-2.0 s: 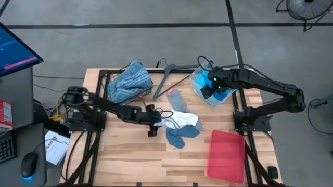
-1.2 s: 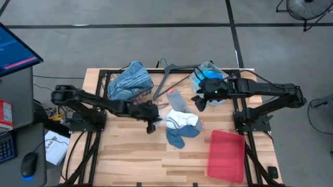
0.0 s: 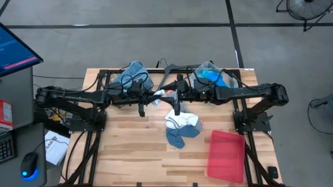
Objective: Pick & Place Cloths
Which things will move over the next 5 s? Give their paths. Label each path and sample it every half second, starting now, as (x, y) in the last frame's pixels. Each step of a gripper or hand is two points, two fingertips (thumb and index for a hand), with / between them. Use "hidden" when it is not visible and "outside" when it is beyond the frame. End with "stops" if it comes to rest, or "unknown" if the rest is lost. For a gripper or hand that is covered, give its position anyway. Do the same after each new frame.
white sock with black markings: (158, 97) (176, 109) (195, 120) (211, 131) (217, 142) (223, 152) (228, 161) stops
dark blue sock: (182, 135) (182, 135) (182, 135) (182, 135) (182, 135) (182, 135) (182, 135) (182, 135) (191, 136) (201, 137) (210, 138)
robot's left gripper: (161, 96)/(161, 96) (161, 95)/(161, 96) (162, 102)/(161, 107) (161, 102)/(161, 109) (161, 100)/(162, 108) (160, 99)/(160, 107) (143, 93)/(143, 97) (136, 96)/(136, 96) (135, 95)/(135, 95) (136, 99)/(136, 99) (137, 103)/(137, 103)
robot's right gripper: (159, 97)/(160, 88) (160, 93)/(160, 92) (174, 90)/(174, 90) (215, 130)/(215, 130) (227, 152)/(228, 151) (222, 160)/(228, 153) (200, 131)/(206, 122) (190, 131)/(193, 121) (191, 128)/(191, 128) (196, 122)/(196, 122) (222, 145)/(222, 145)

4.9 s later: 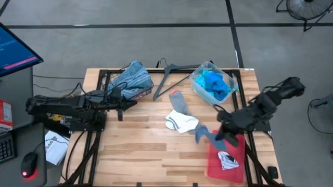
dark blue sock: (209, 137) (215, 141) (221, 145) (219, 150) stops
robot's left gripper: (137, 102)/(137, 102) (135, 102)/(135, 103) (134, 101)/(134, 101) (121, 95)/(121, 95) (123, 99)/(123, 99) (130, 105)/(130, 105) (130, 106)/(130, 106) stops
robot's right gripper: (215, 139)/(215, 139) (247, 141)/(247, 141) (229, 145)/(229, 145) (222, 155)/(222, 155) (221, 157)/(222, 154) (219, 155)/(225, 146) (199, 125)/(204, 116) (181, 124)/(182, 114) (183, 122)/(184, 115) (180, 118)/(180, 118) (183, 108)/(183, 107)

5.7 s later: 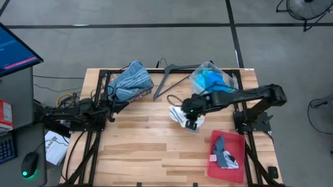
white sock with grey stripes: (186, 117) (184, 120) (182, 124) (188, 132) (207, 146) (222, 158) (219, 163) (220, 165) (223, 167) stops
grey sock with pink toe: (190, 118) (190, 122) (190, 125) stops
robot's right gripper: (186, 116)/(186, 113) (181, 125)/(182, 115) (180, 129)/(180, 123) (179, 118)/(179, 117) (205, 131)/(205, 131) (226, 157)/(226, 156) (222, 167)/(222, 166) (219, 165)/(220, 164) (218, 168)/(220, 163) (213, 148)/(218, 139) (193, 127)/(198, 119)

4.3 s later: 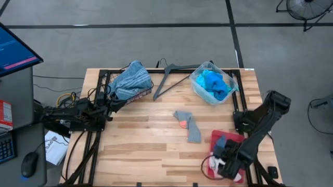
grey sock with pink toe: (189, 125) (189, 125) (189, 125) (187, 123) (196, 129) (221, 147) (228, 149) (229, 147) (227, 148) stops
robot's right gripper: (219, 165)/(223, 155) (201, 129)/(206, 121) (192, 129)/(196, 121) (189, 124)/(190, 123) (194, 123)/(194, 123) (222, 145)/(222, 145) (238, 158)/(238, 158) (232, 143)/(232, 143) (228, 145)/(228, 145) (223, 154)/(225, 152) (225, 158)/(228, 152)

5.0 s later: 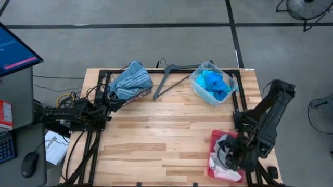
robot's right gripper: (225, 158)/(228, 152) (219, 142)/(220, 141) (222, 143)/(222, 143) (223, 149)/(223, 149) (223, 156)/(223, 156) (222, 147)/(222, 147) (220, 145)/(220, 145) (212, 137)/(212, 137) (212, 117)/(212, 117) (215, 115)/(215, 115) (211, 120)/(211, 120)

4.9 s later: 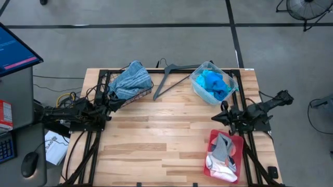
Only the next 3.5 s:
white charger with cable: hidden hidden hidden hidden (5, 42) (9, 81) (9, 83) (9, 86)
hand on the left: outside outside outside outside (6, 39)/(9, 43) (10, 77)/(13, 82) outside outside

